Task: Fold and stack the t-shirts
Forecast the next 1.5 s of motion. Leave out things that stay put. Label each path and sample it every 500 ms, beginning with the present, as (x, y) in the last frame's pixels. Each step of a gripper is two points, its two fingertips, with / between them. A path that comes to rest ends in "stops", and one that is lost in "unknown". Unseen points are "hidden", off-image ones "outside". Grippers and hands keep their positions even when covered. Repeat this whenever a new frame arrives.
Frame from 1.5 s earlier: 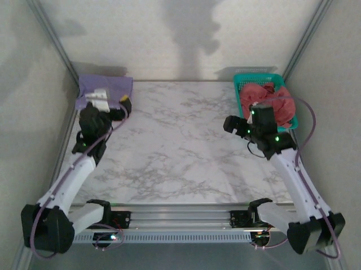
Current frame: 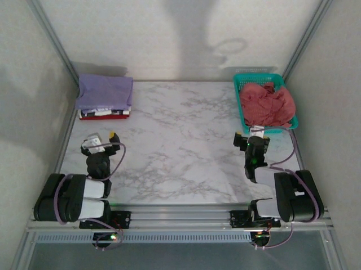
left gripper: (86, 141)/(112, 133) (91, 133)/(118, 129) (91, 129)/(117, 125) (91, 129)/(117, 125)

